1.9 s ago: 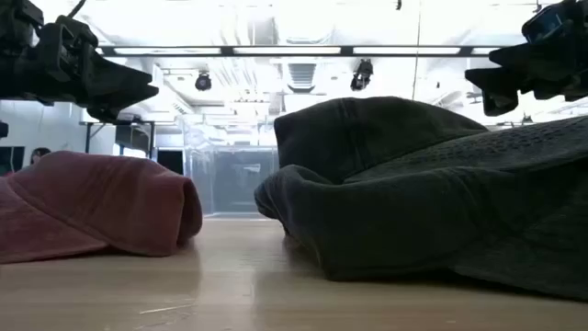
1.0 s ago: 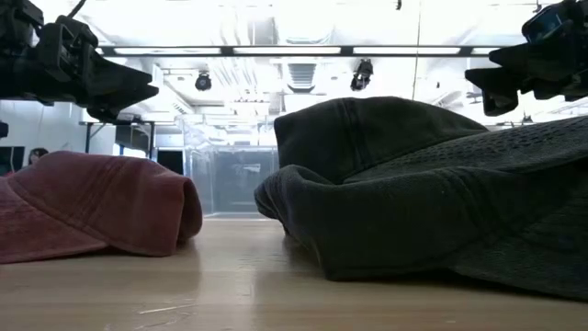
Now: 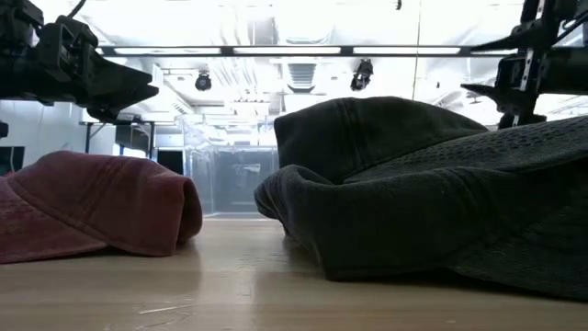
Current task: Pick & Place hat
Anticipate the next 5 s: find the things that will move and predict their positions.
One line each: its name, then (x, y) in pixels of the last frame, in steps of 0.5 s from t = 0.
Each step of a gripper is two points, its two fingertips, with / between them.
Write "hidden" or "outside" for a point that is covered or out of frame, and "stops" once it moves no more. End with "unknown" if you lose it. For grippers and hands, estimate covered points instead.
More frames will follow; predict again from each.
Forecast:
dark charcoal baseball cap: (432, 164) (432, 164) (432, 164) (417, 159) (402, 155) (381, 151) (331, 150) (304, 127) (311, 72) (318, 29) (368, 76)
dark gray-green baseball cap: (446, 228) (446, 228) (446, 228) (431, 227) (417, 226) (394, 223) (331, 214) (291, 208) (282, 208) (276, 207) (276, 207)
faded red baseball cap: (94, 206) (94, 206) (94, 206) (94, 206) (94, 206) (94, 206) (94, 206) (89, 206) (76, 205) (66, 204) (66, 204)
robot's left gripper: (155, 93)/(149, 84) (155, 93)/(149, 84) (155, 93)/(149, 84) (155, 93)/(149, 84) (155, 93)/(149, 84) (155, 93)/(149, 84) (155, 93)/(149, 84) (155, 93)/(149, 84) (155, 93)/(149, 84) (155, 76)/(149, 56) (147, 34)/(135, 8)
robot's right gripper: (468, 50)/(463, 81) (462, 54)/(473, 86) (542, 51)/(525, 64) outside outside/(540, 84) (447, 107)/(426, 88) (361, 144)/(361, 140) (348, 87)/(348, 87) outside outside (402, 32)/(402, 32)

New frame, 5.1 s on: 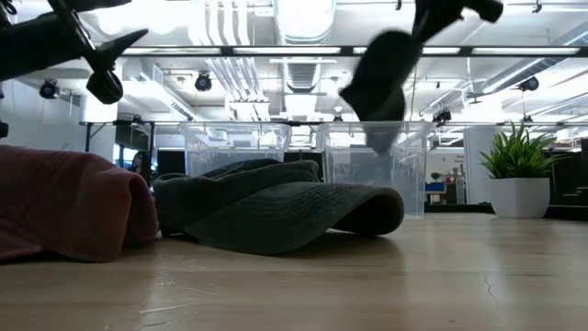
dark charcoal baseball cap: (380, 87) (379, 143) (367, 169) (365, 175) (365, 175) (365, 175) (365, 175) (365, 175) (365, 175) (364, 175) (359, 174)
dark gray-green baseball cap: (276, 207) (276, 207) (276, 207) (276, 207) (276, 207) (266, 202) (268, 163) (312, 83) (355, 58) (386, 110) (371, 130)
robot's left gripper: (145, 30)/(133, 4) (142, 24)/outside (147, 38)/(136, 11) (164, 62)/(158, 35) (187, 80)/(174, 60) (194, 148)/(180, 138) (220, 181)/(210, 172) (279, 20)/outside outside (209, 2)/outside (113, 52)/(113, 29)
robot's right gripper: (411, 49)/(411, 49) (404, 99)/(406, 100) (367, 65)/(383, 75) (404, 64)/(435, 83) (397, 133)/(447, 168) (326, 189)/(364, 228) (302, 138)/(316, 158) (341, 62)/(341, 62) outside (383, 71)/(383, 71) (346, 104)/(357, 106)

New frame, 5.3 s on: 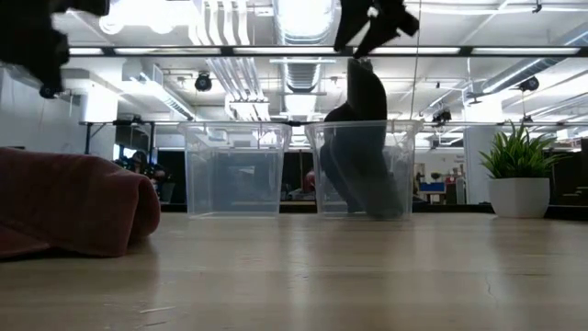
faded red baseball cap: (70, 203) (70, 203) (82, 201) (112, 195) (142, 189) (155, 177) (181, 106) (225, 51) (241, 143) (240, 169) (234, 179)
robot's left gripper: (57, 87)/(53, 66) outside outside outside (58, 154)/(78, 120) (98, 127)/(103, 116) (144, 27)/(144, 27) outside (231, 92)/(233, 91) (226, 56)/(239, 43) (201, 27)/(202, 1)
robot's right gripper: (336, 54)/(354, 61) (292, 13)/(311, 42) (216, 40)/(241, 79) (175, 90)/(207, 128) (162, 151)/(200, 188) (148, 114)/(183, 156) (258, 12)/(277, 39) outside/(349, 11) (347, 26)/(366, 44) (361, 3)/(376, 23) (407, 26)/(415, 49)

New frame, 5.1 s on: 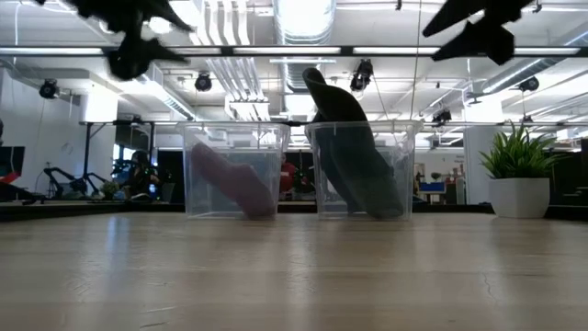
robot's left gripper: (186, 53)/(191, 27) (160, 41)/(145, 10) (136, 40)/(115, 10) (139, 74)/(119, 49) (141, 86)/(123, 64) (141, 85)/(123, 63) stops
robot's right gripper: (421, 36)/(428, 57) (445, 0)/(437, 32) outside/(469, 10) outside/(470, 20) (483, 40)/(462, 60) (480, 40)/(461, 59) (465, 37)/(456, 54) (462, 43)/(454, 60) stops

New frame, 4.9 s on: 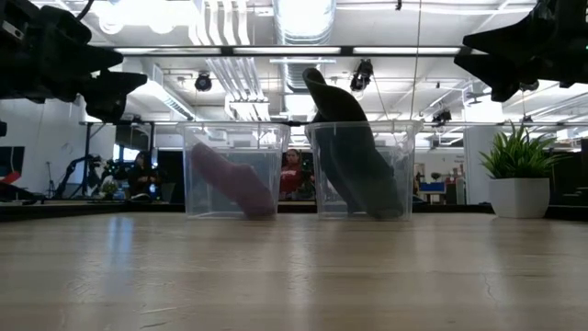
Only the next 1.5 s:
robot's right gripper: (462, 43)/(454, 60) (480, 72)/(461, 80) (492, 64)/(467, 80) (491, 63)/(467, 81)

